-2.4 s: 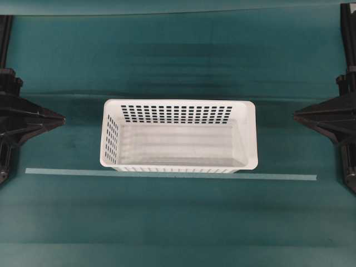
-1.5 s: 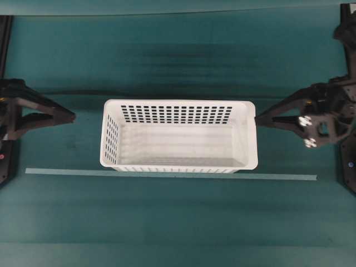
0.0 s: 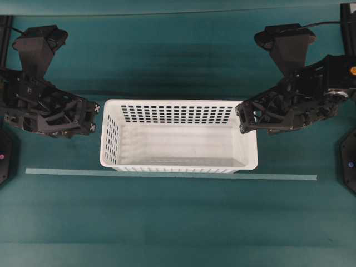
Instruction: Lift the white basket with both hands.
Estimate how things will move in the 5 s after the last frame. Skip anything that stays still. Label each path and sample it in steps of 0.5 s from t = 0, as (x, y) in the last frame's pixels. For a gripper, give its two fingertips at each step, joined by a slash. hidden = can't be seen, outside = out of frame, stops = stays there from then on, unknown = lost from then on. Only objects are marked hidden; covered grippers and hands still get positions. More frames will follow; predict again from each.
white perforated plastic basket: (179, 136) (179, 136) (179, 136) (179, 136) (179, 136) (179, 136) (179, 136) (177, 137) (177, 136) (178, 130) (181, 112)
robot's left gripper: (96, 131)/(97, 131) (90, 136)/(112, 137) (94, 137)/(126, 139) (98, 139)/(131, 140) (106, 144)/(138, 144) (106, 145)/(138, 145) (111, 145)/(133, 145) (122, 145)/(124, 145) (122, 145)/(124, 145) (124, 142)/(124, 142) (119, 123)/(120, 123)
robot's right gripper: (258, 125)/(260, 124) (235, 132)/(265, 127) (233, 131)/(270, 129) (226, 136)/(262, 135) (219, 142)/(254, 141) (220, 143)/(254, 145) (224, 143)/(249, 145) (231, 144)/(238, 144) (232, 140)/(238, 141) (232, 136)/(239, 137) (244, 123)/(251, 124)

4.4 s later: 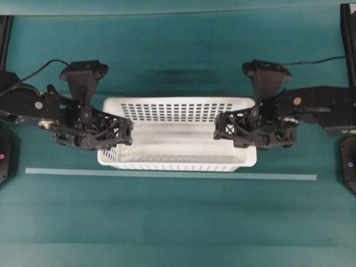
white perforated plastic basket: (177, 134) (181, 116) (183, 99) (182, 74) (187, 50) (191, 29) (190, 26) (193, 41) (190, 69) (186, 99) (184, 119)
robot's left gripper: (123, 144)/(125, 144) (121, 127)/(121, 127) (114, 111)/(115, 111) (106, 89)/(106, 89) (100, 65)/(100, 65) (95, 40)/(95, 40) (93, 41)/(94, 41) (99, 54)/(100, 54) (116, 87)/(117, 87) (121, 113)/(122, 113) (124, 132)/(124, 132)
robot's right gripper: (231, 139)/(238, 140) (244, 126)/(252, 127) (248, 112)/(256, 113) (252, 91)/(261, 92) (270, 68)/(280, 69) (279, 45)/(290, 46) (280, 45)/(290, 47) (276, 52)/(287, 53) (263, 92)/(272, 92) (247, 119)/(255, 118) (239, 136)/(246, 136)

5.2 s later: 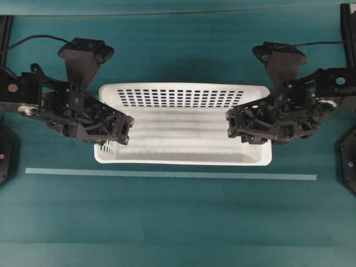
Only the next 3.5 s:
white perforated plastic basket: (183, 125) (180, 131) (180, 138) (179, 140) (179, 140) (179, 137) stops
robot's left gripper: (126, 138)/(126, 138) (126, 143)/(126, 143) (126, 148)/(127, 148) (126, 150)/(127, 150) (127, 150)/(128, 150) (127, 149)/(131, 150) (118, 145)/(148, 153) (119, 143)/(148, 150)
robot's right gripper: (238, 140)/(244, 140) (233, 145)/(240, 144) (231, 152)/(237, 152) (229, 153)/(236, 153) (231, 153)/(237, 153) (228, 150)/(239, 150) (215, 147)/(246, 144) (216, 142)/(247, 140)

